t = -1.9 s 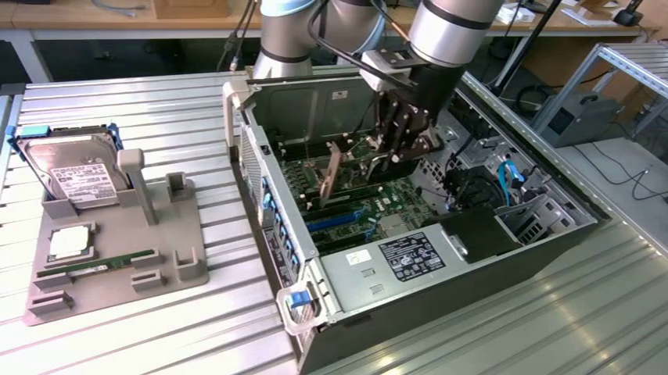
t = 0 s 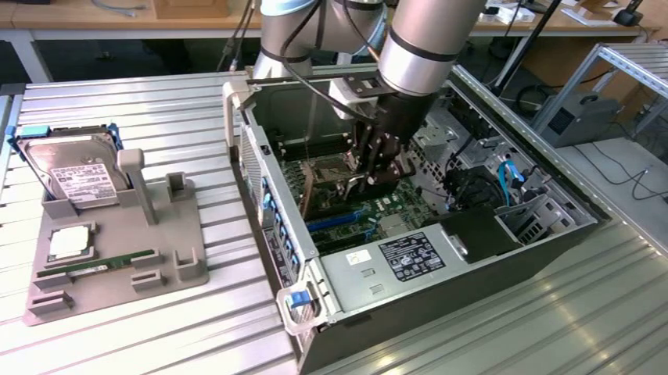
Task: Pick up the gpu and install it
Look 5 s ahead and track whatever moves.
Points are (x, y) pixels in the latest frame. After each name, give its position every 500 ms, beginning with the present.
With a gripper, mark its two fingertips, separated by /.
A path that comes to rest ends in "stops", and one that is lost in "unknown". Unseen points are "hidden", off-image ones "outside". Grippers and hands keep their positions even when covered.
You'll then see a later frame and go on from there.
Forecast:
graphics card with metal bracket: (349, 192) (345, 195) (343, 198) (341, 200) (339, 203) stops
gripper: (359, 180)/(365, 188) (353, 186)/(358, 194) (351, 187)/(356, 196) (350, 190)/(354, 199) (346, 194)/(351, 202) (344, 196)/(348, 204) stops

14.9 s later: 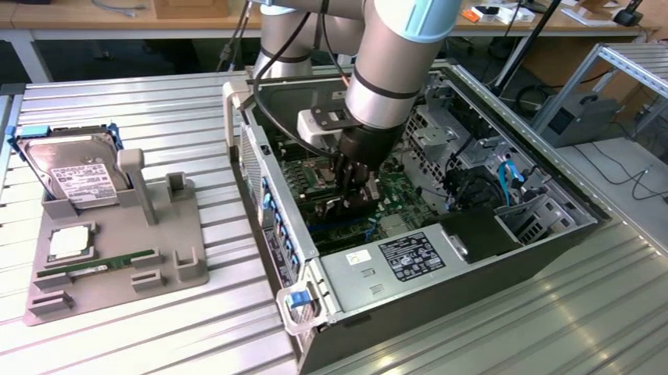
gripper: (337, 201)/(341, 210) (337, 202)/(341, 211) (336, 202)/(341, 211) (334, 195)/(344, 216) (332, 189)/(347, 220) (336, 176)/(349, 203) (339, 182)/(344, 194) (359, 185)/(359, 185) (384, 181)/(384, 181) (393, 175)/(393, 175) (393, 175)/(393, 175)

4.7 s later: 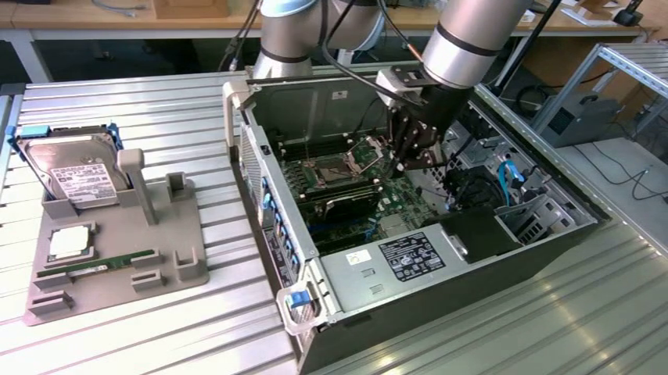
gripper: (393, 175)/(393, 175) (388, 176)/(388, 176) (357, 186)/(358, 186) (339, 192)/(339, 192) (330, 196)/(330, 196) (329, 198)/(329, 198) stops

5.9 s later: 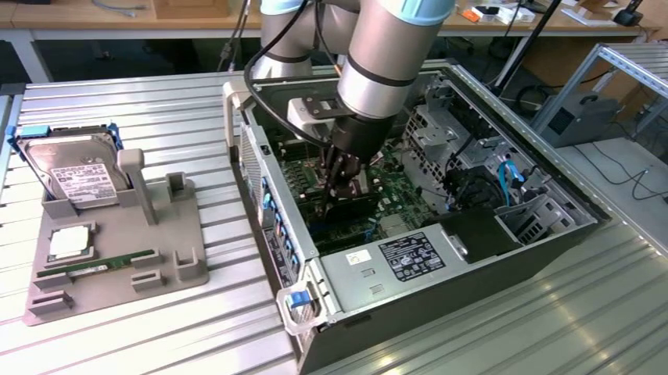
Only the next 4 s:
gripper: (329, 201)/(329, 201) (331, 200)/(331, 201) (325, 202)/(325, 202) (325, 197)/(325, 197) (319, 197)/(320, 198) (318, 199)/(318, 199) (316, 201)/(316, 201) (314, 202)/(314, 203) (315, 209)/(315, 209)

